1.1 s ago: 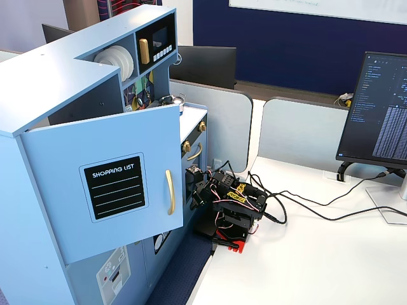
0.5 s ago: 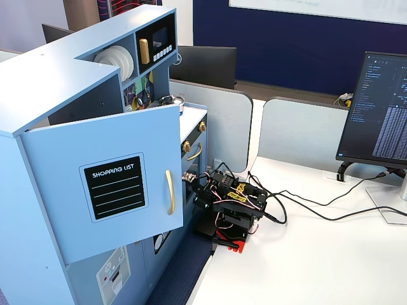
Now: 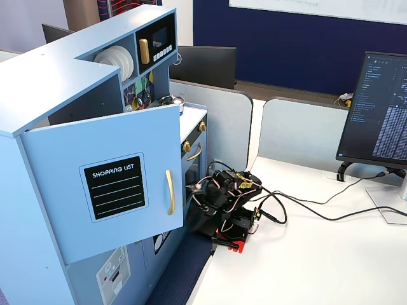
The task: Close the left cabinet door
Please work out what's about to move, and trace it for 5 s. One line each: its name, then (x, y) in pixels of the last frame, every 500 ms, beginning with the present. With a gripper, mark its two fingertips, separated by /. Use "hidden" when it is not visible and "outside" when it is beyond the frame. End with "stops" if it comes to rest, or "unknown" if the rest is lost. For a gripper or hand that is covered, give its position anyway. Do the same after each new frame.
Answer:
blue cabinet door with shopping list: (111, 181) (111, 181) (107, 178) (101, 173) (94, 168) (85, 166) stops
black robot gripper: (185, 224)/(190, 231) (199, 227)/(207, 231) (187, 221)/(196, 225) (160, 209)/(165, 216) (134, 195)/(137, 204) (123, 180)/(125, 188) (141, 189)/(144, 196) (164, 196)/(165, 202) (187, 204)/(186, 208) (195, 211)/(193, 214) (195, 209)/(193, 213)

